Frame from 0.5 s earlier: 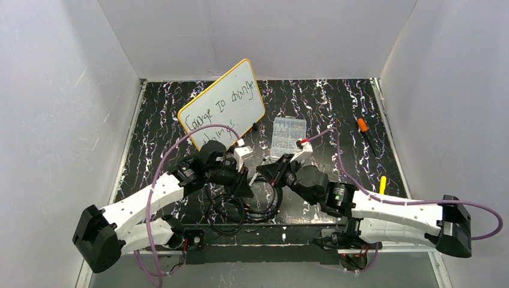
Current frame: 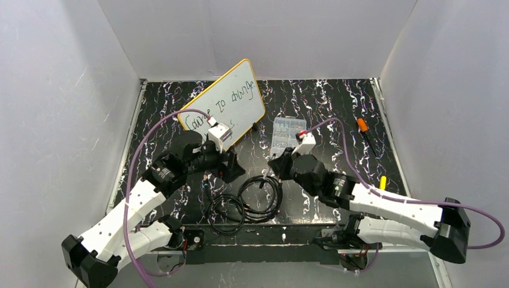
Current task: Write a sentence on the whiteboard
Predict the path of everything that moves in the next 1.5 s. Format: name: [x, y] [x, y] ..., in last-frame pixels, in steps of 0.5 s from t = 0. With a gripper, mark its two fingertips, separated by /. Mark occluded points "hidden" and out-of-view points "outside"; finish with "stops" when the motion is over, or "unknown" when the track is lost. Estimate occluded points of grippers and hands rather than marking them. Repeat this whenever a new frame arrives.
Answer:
whiteboard marker with black cap: [265, 177] [253, 163] [248, 161] [245, 161]
robot's left gripper: [231, 158]/[245, 170] [217, 150]/[237, 162] [210, 147]/[232, 158] [181, 142]/[208, 146]
robot's right gripper: [270, 161]/[271, 161] [257, 145]/[257, 145] [256, 136]/[269, 137] [313, 128]/[334, 129]

